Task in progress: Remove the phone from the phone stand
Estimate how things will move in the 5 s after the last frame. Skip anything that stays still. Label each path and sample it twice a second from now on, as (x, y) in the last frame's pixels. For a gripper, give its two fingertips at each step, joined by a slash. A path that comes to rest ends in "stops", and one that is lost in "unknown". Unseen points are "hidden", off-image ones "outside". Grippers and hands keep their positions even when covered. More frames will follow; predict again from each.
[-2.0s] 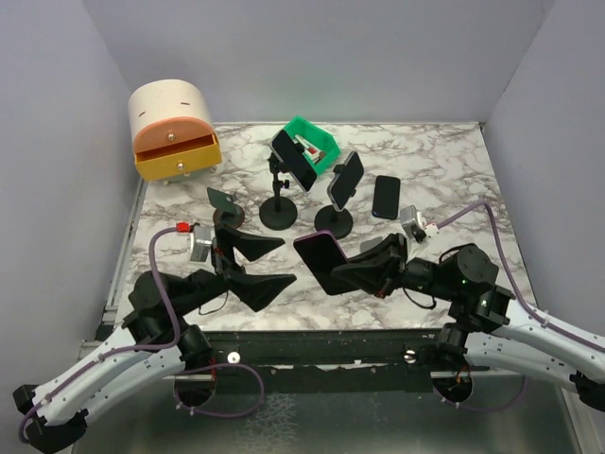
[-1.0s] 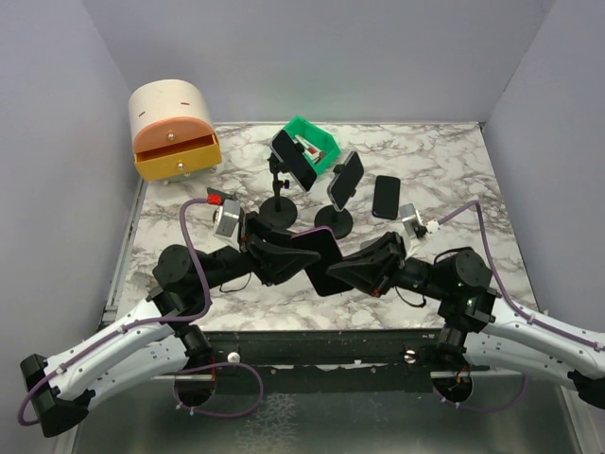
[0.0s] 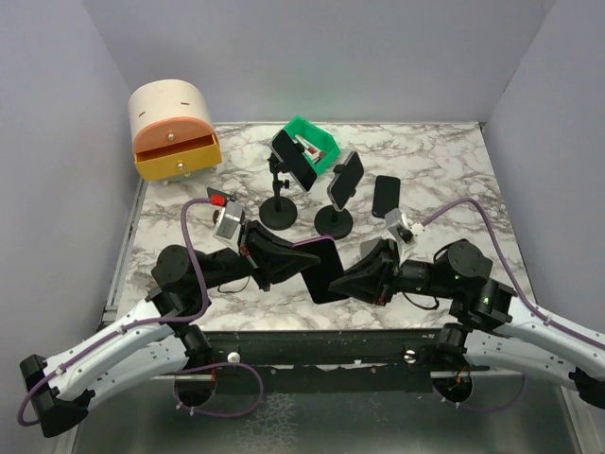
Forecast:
black phone with purple edge: (321, 270) (327, 249) (337, 175) (394, 139) (420, 171) (416, 189) (410, 197) stops
robot's left gripper: (318, 253)/(318, 254) (285, 230)/(291, 269) (246, 218)/(275, 239) (210, 219)/(242, 232) (220, 221)/(253, 234) (226, 223)/(257, 238) (229, 225)/(260, 240) (235, 226)/(267, 242) stops
robot's right gripper: (329, 281)/(329, 279) (336, 261)/(336, 260) (342, 190)/(343, 189) (422, 136)/(424, 137) (418, 182)/(419, 182) (416, 199)/(417, 199) (412, 205)/(412, 206) (412, 206)/(417, 209) (412, 204)/(422, 211) (418, 203)/(429, 210) (448, 173)/(459, 182)

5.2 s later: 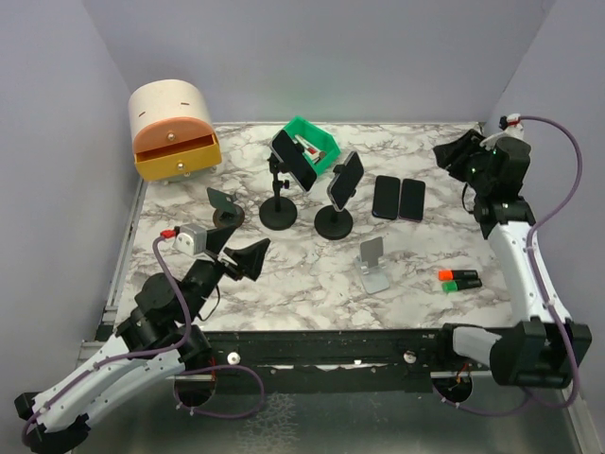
silver folding phone stand: (373, 265) (373, 265) (373, 265) (373, 265) (373, 265) (373, 265) (376, 266) (363, 278) (311, 269) (258, 249) (233, 242)
robot's left gripper: (237, 225)/(269, 238) (254, 228)/(282, 245) (306, 273)/(326, 286) (336, 256)/(359, 268) (353, 241)/(376, 252) (364, 244)/(379, 252) (370, 245)/(375, 248) (362, 254)/(365, 256) (305, 250)/(308, 251) (224, 232)/(228, 230) (199, 222)/(202, 220)
robot's right gripper: (438, 149)/(450, 155) (409, 219)/(419, 221) (403, 239)/(413, 240) (404, 237)/(414, 237) (410, 232)/(420, 231) (410, 234)/(421, 233) (410, 235)/(421, 234) (412, 234)/(422, 233) (409, 237)/(420, 236) (403, 238)/(412, 237) (398, 242)/(407, 241)

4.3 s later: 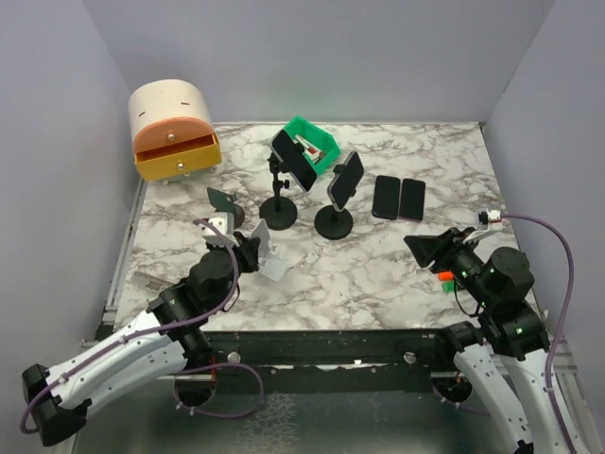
silver folding phone stand: (268, 252) (243, 245) (217, 237) (208, 234) stops
robot's left gripper: (253, 237)/(257, 237) (204, 228)/(208, 226) (191, 222)/(194, 220) (190, 221)/(193, 219) (192, 221)/(197, 218) (185, 226)/(202, 216) (180, 223)/(212, 208) (198, 200)/(231, 191) (246, 173)/(273, 174) (293, 191)/(318, 198) (319, 202)/(349, 205)
robot's right gripper: (406, 236)/(416, 236) (400, 241)/(409, 240) (399, 242)/(409, 241) (399, 243)/(409, 241) (400, 243)/(409, 241) (399, 243)/(409, 241) (398, 242)/(413, 239) (392, 238)/(412, 238) (385, 235)/(403, 239) (384, 238)/(400, 240) (387, 241)/(403, 243)

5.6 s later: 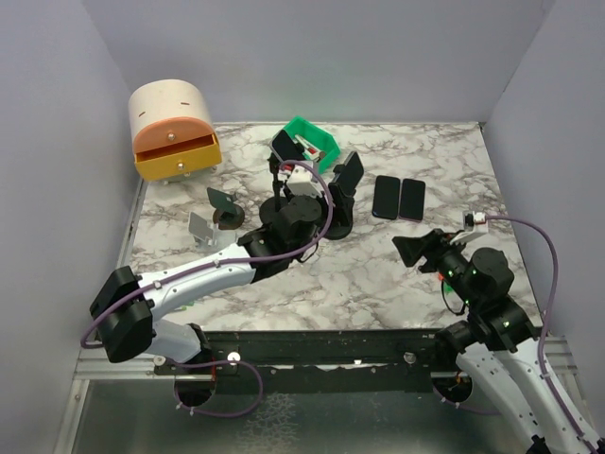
black round-base clamp stand: (336, 205) (336, 205) (336, 205) (336, 205) (337, 207) (340, 223) (332, 248) (313, 273) (311, 274) (312, 273) (317, 273)
black phone with silver edge: (346, 181) (346, 181) (346, 181) (346, 181) (346, 183) (350, 200) (347, 228) (338, 263) (329, 273) (328, 274) (332, 272)
robot's left gripper: (322, 198)/(351, 197) (324, 194)/(344, 192) (330, 194)/(345, 193) (337, 189)/(342, 188) (340, 193)/(343, 193) (345, 206)/(347, 207) (335, 221)/(337, 223) (329, 257)/(330, 260) (321, 267)/(322, 271) (321, 270)/(322, 273) (325, 264)/(326, 268)
robot's right gripper: (395, 237)/(412, 238) (399, 239)/(417, 239) (400, 240)/(418, 239) (400, 240)/(418, 240) (401, 240)/(419, 240) (404, 237)/(422, 236) (415, 226)/(436, 222) (375, 248)/(386, 228) (358, 268)/(359, 245) (349, 275)/(348, 255) (345, 274)/(345, 262)

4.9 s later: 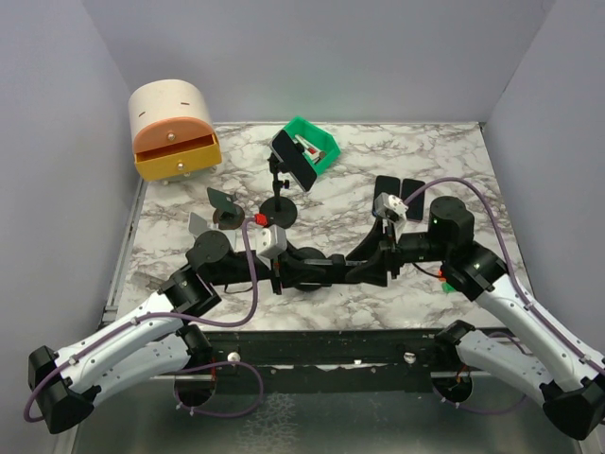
black round-base clamp stand: (316, 270) (321, 285) (332, 288) (331, 284) (331, 280) (330, 278) (328, 277) (323, 281) (313, 285) (315, 279) (328, 271)
black phone with silver edge: (332, 271) (334, 274) (337, 271) (340, 267) (343, 262) (345, 259) (346, 259) (346, 261) (341, 262) (342, 255) (356, 249)
robot's left gripper: (325, 265)/(325, 269) (326, 263)/(327, 268) (306, 233)/(317, 257) (294, 239)/(306, 254) (304, 238)/(315, 249) (318, 239)/(328, 252) (329, 241)/(332, 246) (332, 246)/(333, 249) (325, 248)/(326, 250) (325, 240)/(326, 242) (340, 232)/(341, 234)
robot's right gripper: (346, 276)/(345, 260) (347, 274)/(346, 271) (347, 272)/(348, 270) (353, 266)/(354, 264) (357, 266)/(358, 264) (358, 264)/(359, 262) (358, 266)/(358, 264) (352, 266)/(354, 257) (352, 263)/(360, 249) (358, 256)/(367, 242) (378, 243)/(391, 230)

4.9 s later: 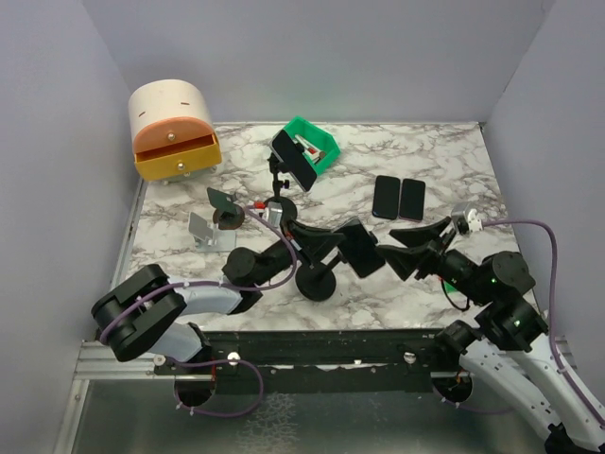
black round-base clamp stand: (330, 270) (321, 274) (317, 276) (313, 278) (309, 279) (302, 282) (301, 287) stops
black phone with silver edge: (358, 248) (345, 253) (338, 255) (328, 258) (319, 260) (311, 263) (305, 272) stops
robot's left gripper: (342, 230)/(343, 232) (327, 238)/(328, 240) (318, 243)/(319, 245) (308, 250)/(309, 252) (298, 256)/(299, 258) (288, 260)/(290, 261) (284, 257)/(290, 264) (266, 247)/(282, 262) (202, 224)/(229, 232) (187, 231)/(217, 230) (190, 232)/(221, 231)
robot's right gripper: (377, 244)/(389, 230) (369, 232)/(385, 221) (352, 245)/(367, 228) (347, 230)/(365, 210) (341, 230)/(360, 209) (348, 234)/(373, 214) (355, 228)/(384, 212) (341, 225)/(365, 201) (281, 246)/(304, 208) (287, 270)/(309, 231) (284, 277)/(304, 239)

